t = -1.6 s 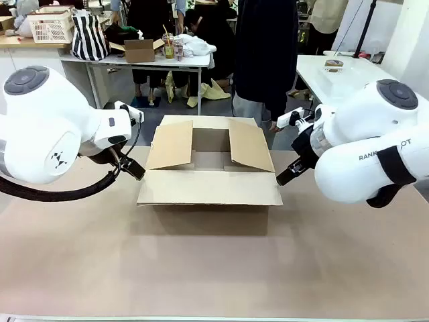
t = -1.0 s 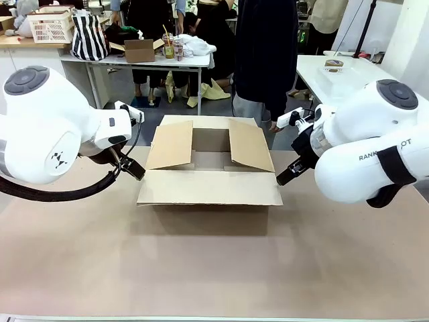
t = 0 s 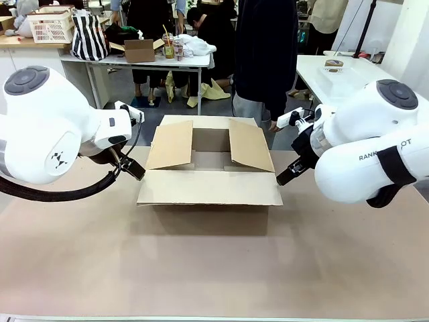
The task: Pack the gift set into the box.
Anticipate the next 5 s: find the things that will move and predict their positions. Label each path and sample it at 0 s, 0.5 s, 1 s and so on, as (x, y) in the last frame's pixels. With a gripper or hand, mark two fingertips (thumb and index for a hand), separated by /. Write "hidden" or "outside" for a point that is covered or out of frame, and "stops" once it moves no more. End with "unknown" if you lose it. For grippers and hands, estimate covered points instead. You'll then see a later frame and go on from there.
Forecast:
white plastic basket with gift set: (339, 81) (339, 81) (339, 81) (339, 81) (339, 81) (339, 81) (339, 81) (339, 78) (340, 70) (344, 47) (342, 48)
hand on the left: (280, 128)/(275, 132) (281, 128)/(276, 132) (282, 128)/(276, 132) (292, 121)/(286, 126) (315, 105)/(308, 112) (337, 90)/(330, 97) outside outside outside (339, 54)/(341, 62) (342, 51)/(342, 58)
robot's left gripper: (140, 178)/(117, 163) (100, 197)/(79, 179) (103, 123)/(82, 121) (125, 94)/(124, 115) (131, 96)/(128, 118) (130, 97)/(125, 118) (192, 115)/(166, 123) (199, 124)/(171, 127) (199, 124)/(171, 127) (196, 132)/(168, 130) (197, 137)/(168, 124)
robot's right gripper: (300, 167)/(279, 182) (350, 173)/(328, 191) (321, 135)/(297, 134) (316, 116)/(311, 84) (317, 116)/(313, 83) stops

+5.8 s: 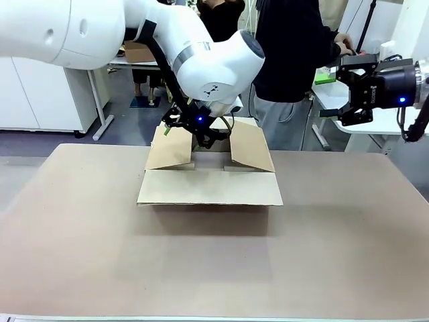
robot's left gripper: (192, 151)/(167, 134) (180, 145)/(155, 128) (173, 124)/(145, 108) (162, 118)/(131, 109) (139, 121)/(106, 116) (143, 124)/(113, 130) (128, 135)/(99, 144) stops
robot's right gripper: (319, 115)/(315, 81) (319, 115)/(315, 81) (319, 115)/(315, 81) (319, 115)/(315, 81) (319, 115)/(315, 81) (319, 115)/(315, 81) (319, 115)/(315, 81) (319, 115)/(315, 81) (308, 116)/(301, 84) (274, 115)/(250, 100) (278, 111)/(250, 109)

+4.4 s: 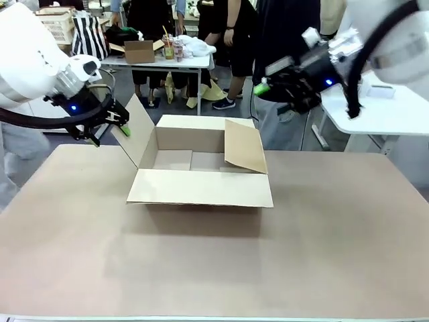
hand on the left: outside outside (380, 75)/(387, 79) (375, 90)/(382, 96) outside outside outside outside (276, 122)/(283, 128) outside outside
robot's right gripper: (277, 114)/(255, 94) (278, 111)/(250, 109) (292, 115)/(262, 119) (255, 127)/(224, 134) (240, 136)/(212, 146) (254, 140)/(228, 151) (271, 116)/(242, 126) (296, 121)/(265, 126) (302, 125)/(270, 127) (312, 131)/(280, 129) (305, 147)/(277, 134)

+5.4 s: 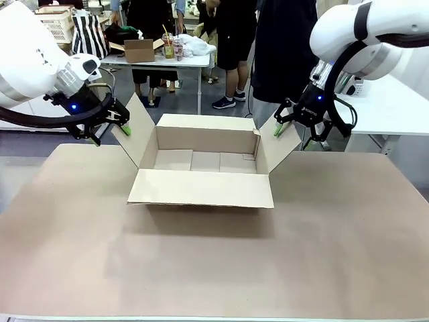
white plastic basket with gift set: (342, 82) (339, 80) (329, 78) (293, 85) (247, 87) (228, 104) (216, 126) (206, 147) (205, 159) stops
hand on the left: outside outside (310, 75)/(310, 87) (268, 80)/(267, 93) (213, 75)/(211, 89) (190, 91)/(186, 102) (176, 112)/(168, 119) (164, 133)/(154, 137) (168, 145)/(155, 151) (187, 120)/(169, 129) (212, 87)/(213, 94)
hand on the right: outside outside outside (301, 72)/(308, 76) (276, 76)/(283, 82) (262, 93)/(271, 101) (253, 112)/(265, 121) (244, 131)/(259, 142) (240, 139)/(255, 150) (239, 115)/(254, 128) (255, 111)/(256, 119)

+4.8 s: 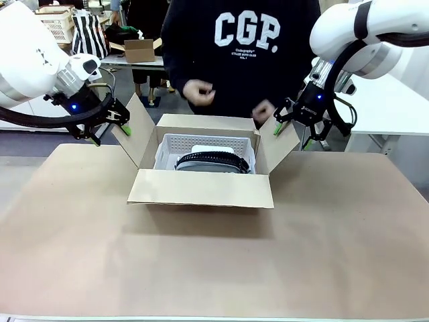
hand on the right: (255, 111)/(256, 119) outside outside outside (276, 146)/(280, 151) (277, 146)/(280, 151) (277, 147)/(281, 151) (277, 147)/(281, 151) (276, 147)/(281, 151) (267, 139)/(273, 146) (257, 130)/(265, 142)
robot's left gripper: (129, 134)/(100, 144) (129, 134)/(100, 144) (129, 134)/(100, 144) (129, 134)/(100, 144) (139, 105)/(121, 127) (65, 56)/(76, 99) (37, 76)/(44, 113) (26, 67)/(38, 108) stops
robot's right gripper: (303, 149)/(276, 135) (303, 149)/(276, 135) (303, 149)/(276, 135) (302, 149)/(276, 135) (288, 123)/(271, 98) (313, 118)/(318, 88) (357, 115)/(367, 76) stops

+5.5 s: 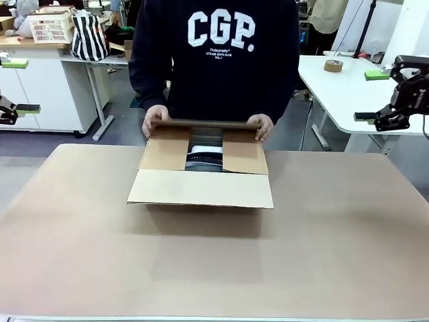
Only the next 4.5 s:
brown cardboard box: (203, 163) (203, 164) (203, 164) (203, 164) (203, 164) (207, 167) (217, 173) (216, 176) (215, 190) (215, 193)
hand on the left: (166, 120)/(151, 131) (153, 146)/(140, 161) (140, 173)/(128, 191) (139, 127)/(155, 138) (173, 144)/(170, 156) (186, 144)/(173, 160) (194, 132)/(178, 143) (195, 127)/(186, 136) (192, 135)/(185, 146) (192, 137)/(184, 148)
hand on the right: (248, 122)/(257, 138) (231, 124)/(240, 139) (213, 126)/(223, 141) (214, 126)/(220, 141) (217, 128)/(219, 141) (219, 141)/(229, 148) (229, 143)/(237, 154) (232, 138)/(241, 145) (227, 135)/(235, 148) (225, 135)/(234, 150)

